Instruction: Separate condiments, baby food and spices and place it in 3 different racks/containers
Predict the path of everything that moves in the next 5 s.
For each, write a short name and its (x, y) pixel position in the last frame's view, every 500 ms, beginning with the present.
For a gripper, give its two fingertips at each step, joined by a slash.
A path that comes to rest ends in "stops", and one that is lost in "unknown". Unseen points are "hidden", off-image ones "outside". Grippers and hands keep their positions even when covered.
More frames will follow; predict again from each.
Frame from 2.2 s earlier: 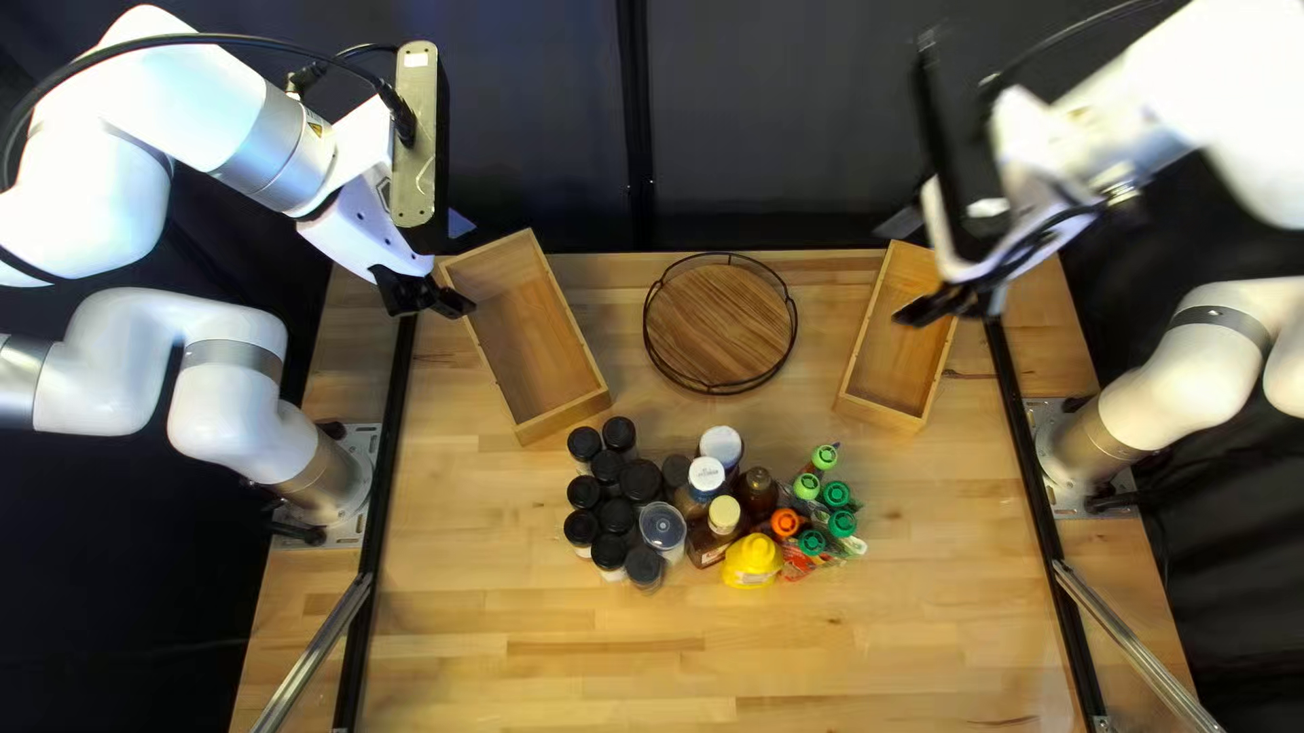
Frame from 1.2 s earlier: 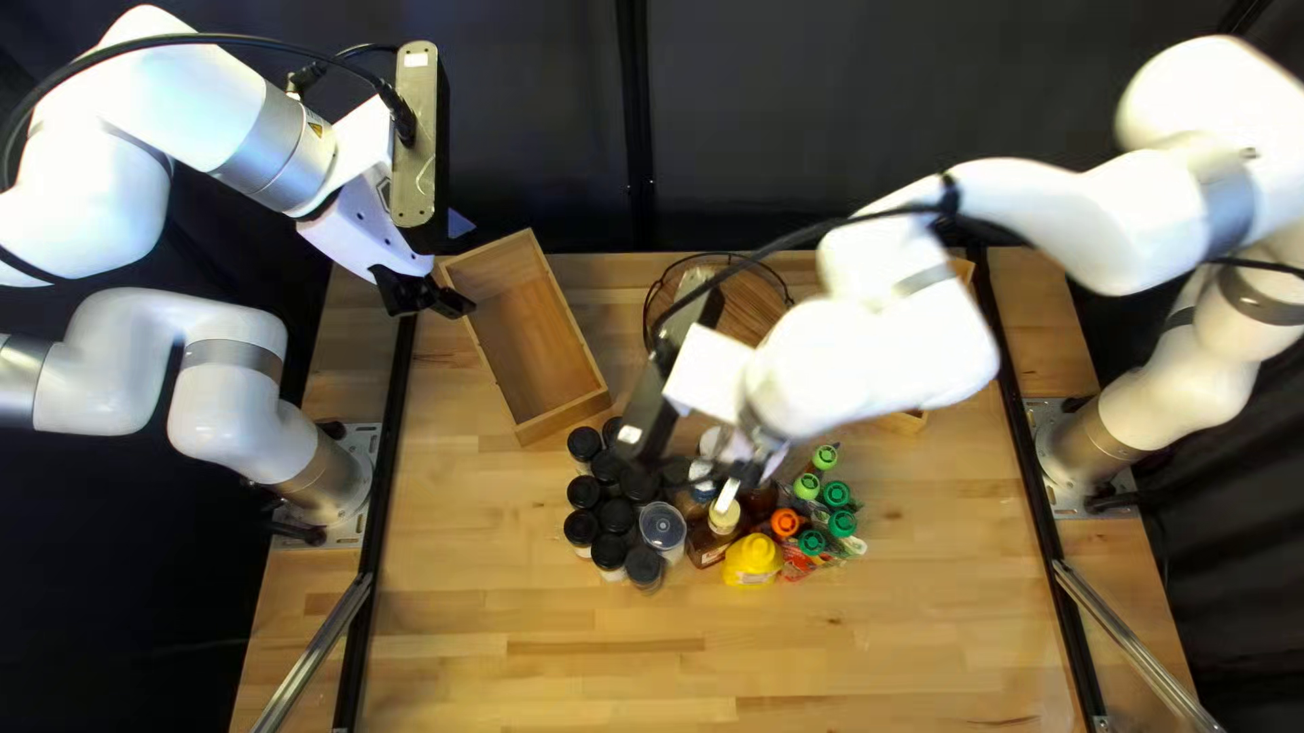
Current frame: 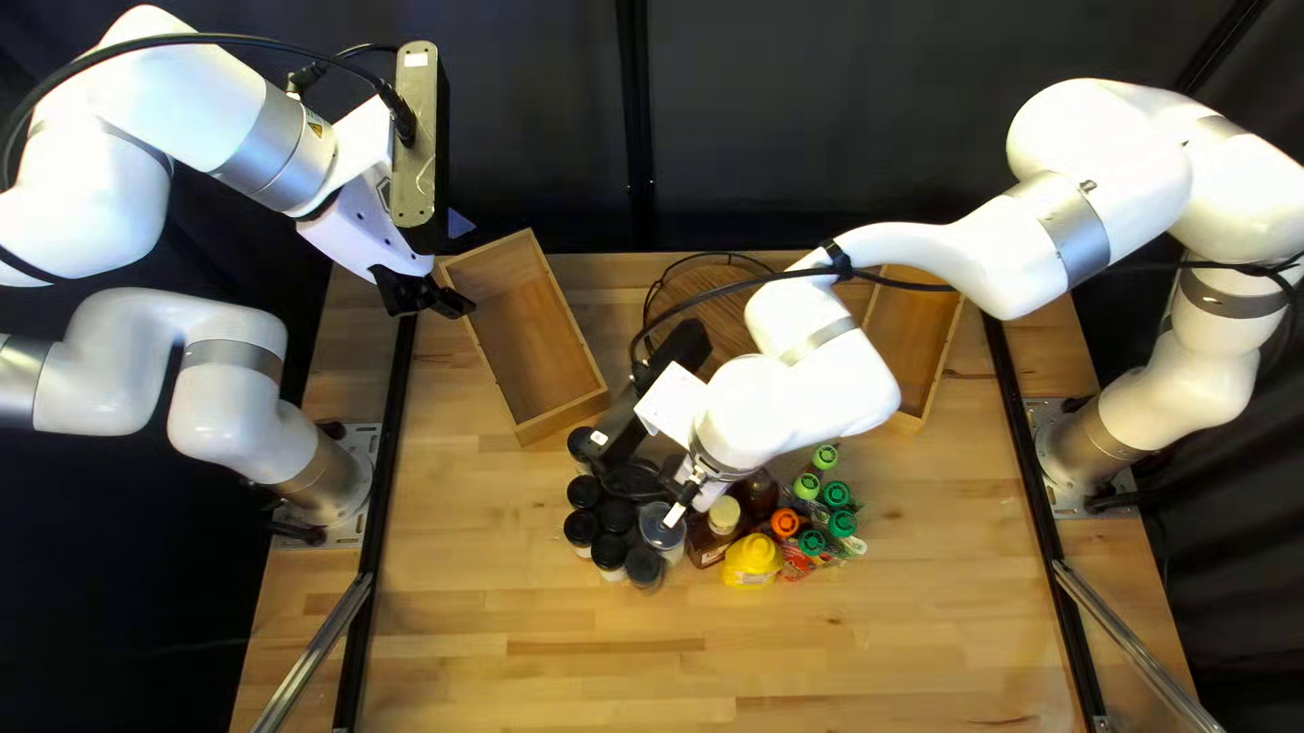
white-capped bottle with blue neck label: (703, 491) (702, 485) (704, 466) (719, 405) (733, 344) (742, 296) (737, 276) (729, 278) (728, 284) stops
robot's right gripper: (683, 499)/(723, 444) (698, 472)/(698, 472) (700, 430)/(700, 430) (709, 355)/(709, 355) (744, 283)/(744, 283) (761, 228)/(761, 228) (744, 225)/(744, 225) (733, 236)/(733, 236) (733, 245)/(732, 245) (736, 257)/(724, 240) (744, 264)/(722, 234)

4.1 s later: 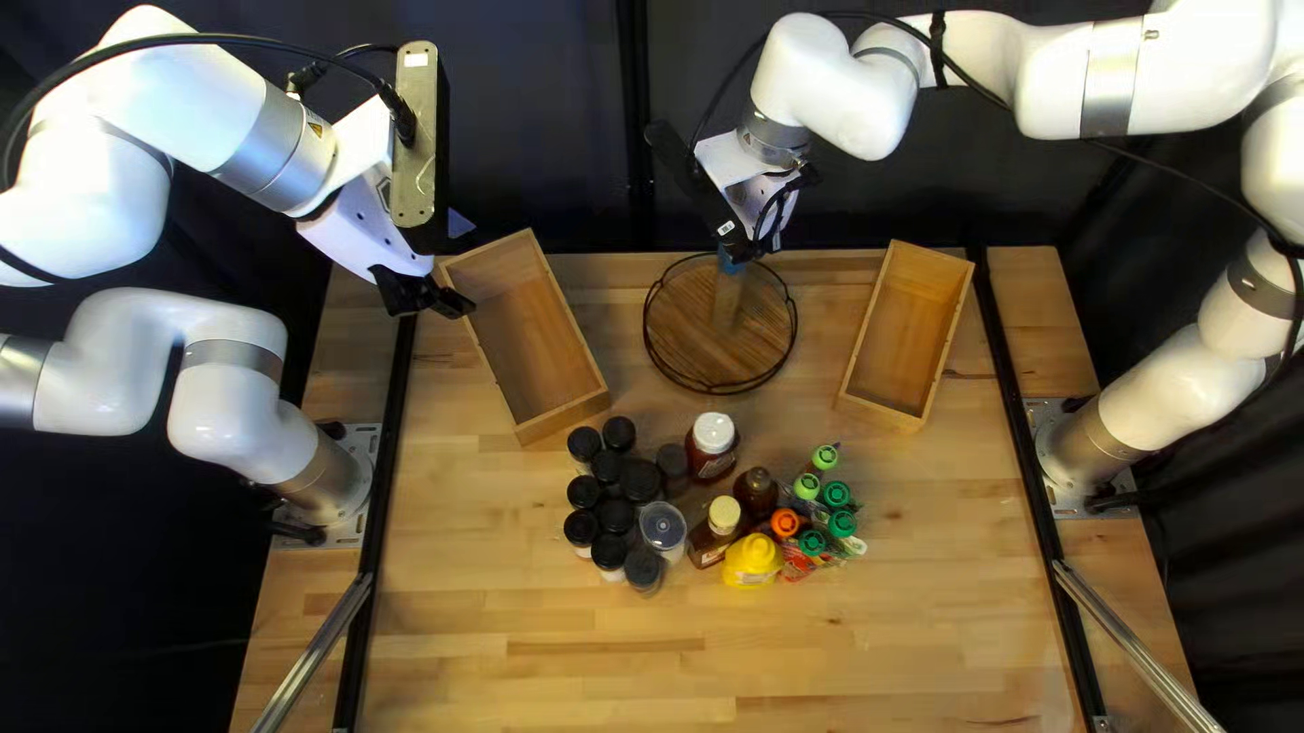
brown sauce bottle with cream cap: (713, 533) (713, 533) (713, 533) (713, 533) (713, 533) (713, 533) (713, 533) (720, 522) (741, 465) (766, 393) (791, 320)
robot's right gripper: (730, 245)/(730, 245) (739, 260)/(723, 237) (745, 265)/(722, 232) (774, 290)/(736, 233) (765, 443)/(727, 375) (753, 524)/(721, 451) (725, 510)/(722, 503) (726, 508)/(726, 508) (724, 454)/(724, 454) (781, 329)/(781, 329) (822, 271)/(822, 271)

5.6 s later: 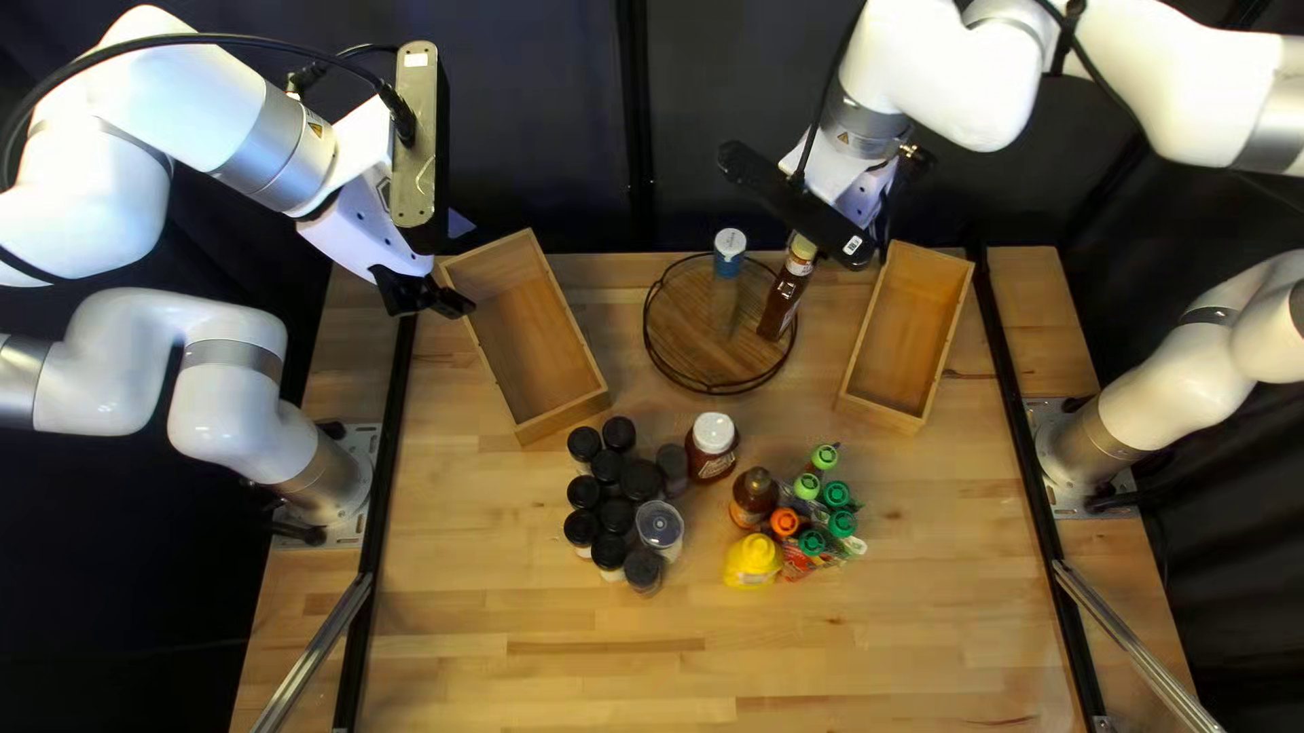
brown sauce bottle with cream cap: (786, 289) (781, 297) (770, 305) (770, 316) (770, 320) (770, 320) hidden hidden hidden hidden hidden
ketchup bottle with white cap: (711, 450) (711, 450) (711, 450) (711, 450) (711, 450) (711, 450) (711, 450) (711, 450) (711, 450) (711, 430) (702, 383)
robot's right gripper: (805, 248)/(805, 248) (796, 259)/(796, 259) (785, 267)/(785, 267) (794, 279)/(773, 266) (816, 291)/(757, 256) (812, 318)/(755, 269) (746, 412)/(710, 348) (728, 453)/(700, 390) (729, 457)/(704, 398) (715, 419)/(715, 419) (708, 357)/(708, 357)

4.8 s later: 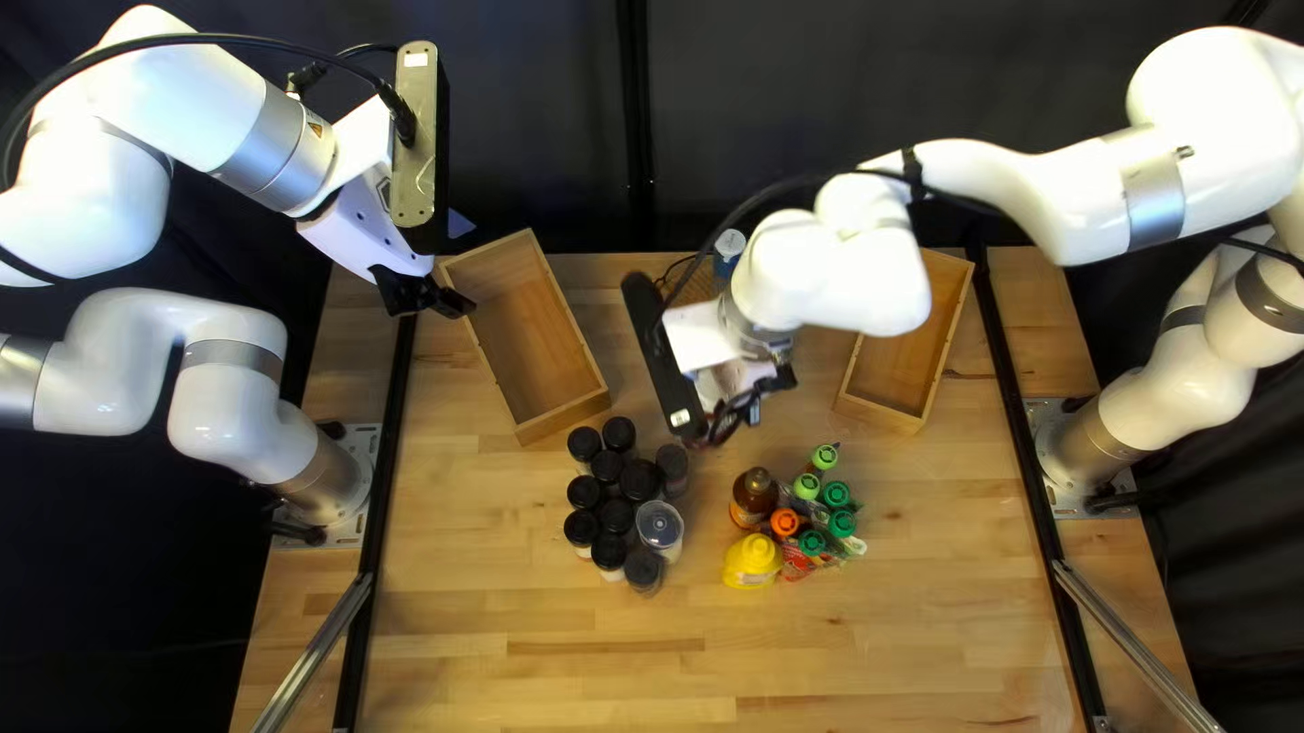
ketchup bottle with white cap: (711, 409) (688, 343) (681, 307) (681, 317) (682, 326) stops
hot sauce bottle with orange label: (754, 499) (754, 499) (754, 499) (754, 499) (754, 499) (754, 499) (754, 499) (754, 499) (754, 499) (754, 499) (757, 442)
robot's right gripper: (715, 383)/(715, 383) (693, 318)/(693, 318) (684, 284)/(684, 284) (678, 292)/(678, 292) (673, 316)/(681, 283) (678, 334)/(688, 273) (736, 419)/(723, 351) (754, 484)/(740, 412) (737, 495)/(738, 424) (745, 467)/(745, 467) (746, 453)/(746, 453)

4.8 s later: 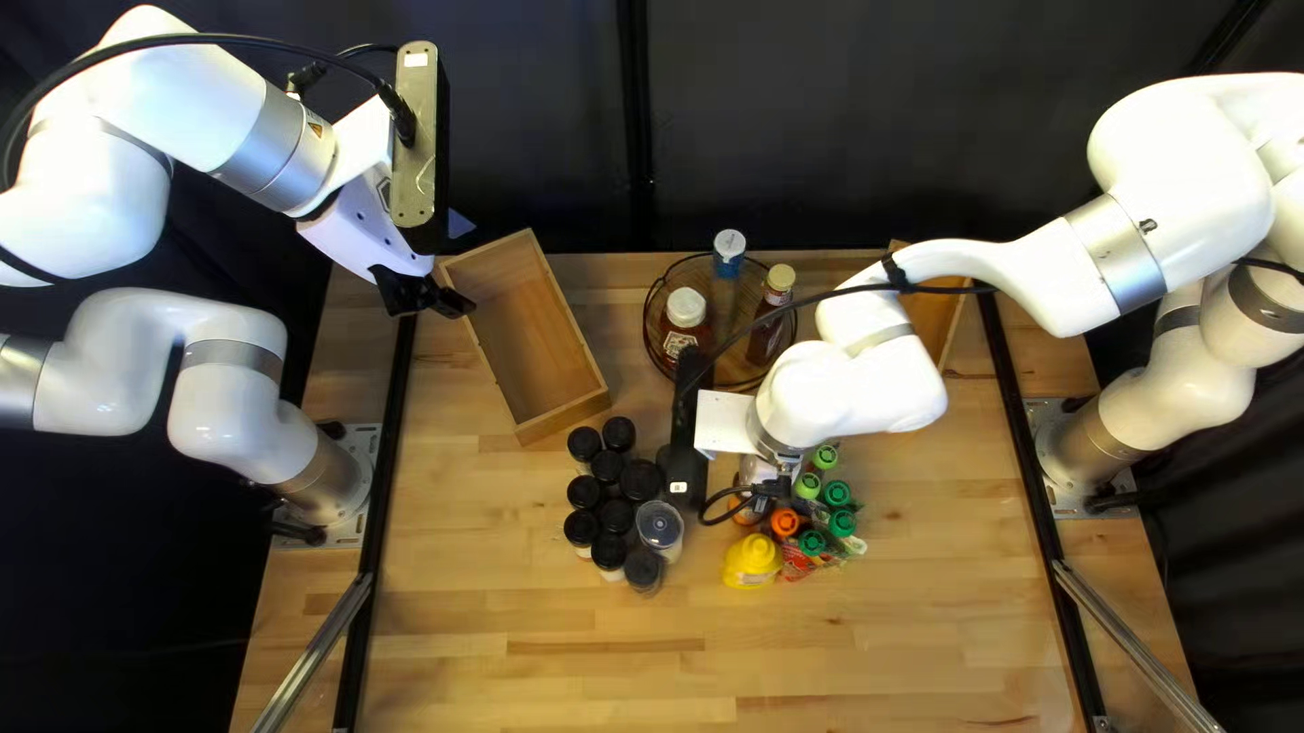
hot sauce bottle with orange label: (754, 499) (761, 380) (768, 260) (775, 168) (769, 199) (765, 230) (764, 248) (761, 264) (758, 279) stops
robot's right gripper: (746, 467)/(746, 467) (746, 397)/(746, 397) (750, 214)/(750, 214) (779, 120)/(779, 120) (768, 161)/(768, 161) (763, 195)/(763, 195) (761, 211)/(761, 211) (756, 229)/(756, 229) (754, 249)/(756, 219) (765, 248)/(767, 197) (783, 264)/(787, 204)

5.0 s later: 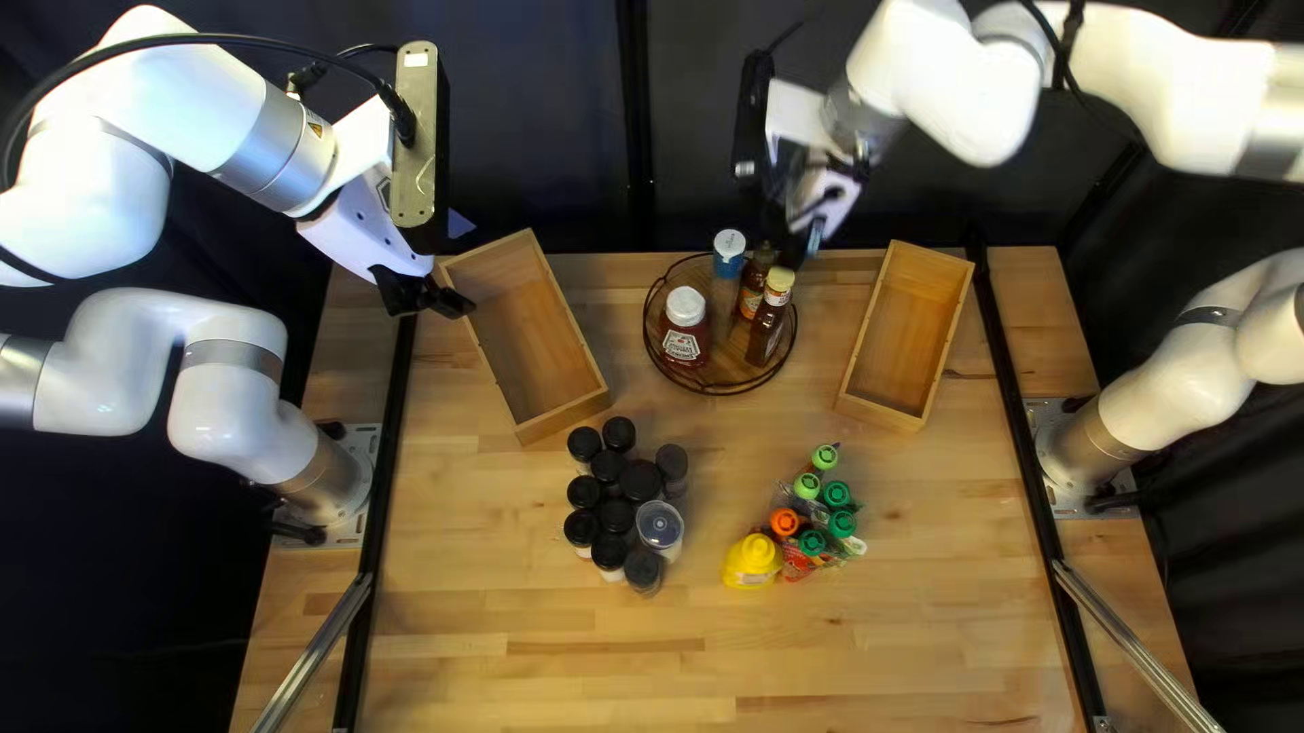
yellow mustard bottle: (752, 560) (752, 560) (752, 560) (752, 560) (750, 558) (742, 523) (727, 426) (718, 347) (722, 338) (723, 351) (721, 356)
baby food pouch with orange cap: (780, 529) (780, 529) (780, 529) hidden hidden hidden (736, 533) stops
robot's right gripper: (783, 263)/(787, 202) (780, 437)/(766, 367) (756, 535)/(739, 460) (752, 589)/(736, 513) (752, 551)/(752, 551) (757, 523)/(757, 523) (731, 399)/(731, 399) (729, 321)/(729, 321) (730, 315)/(730, 315) (730, 335)/(730, 335) (736, 363)/(722, 319)

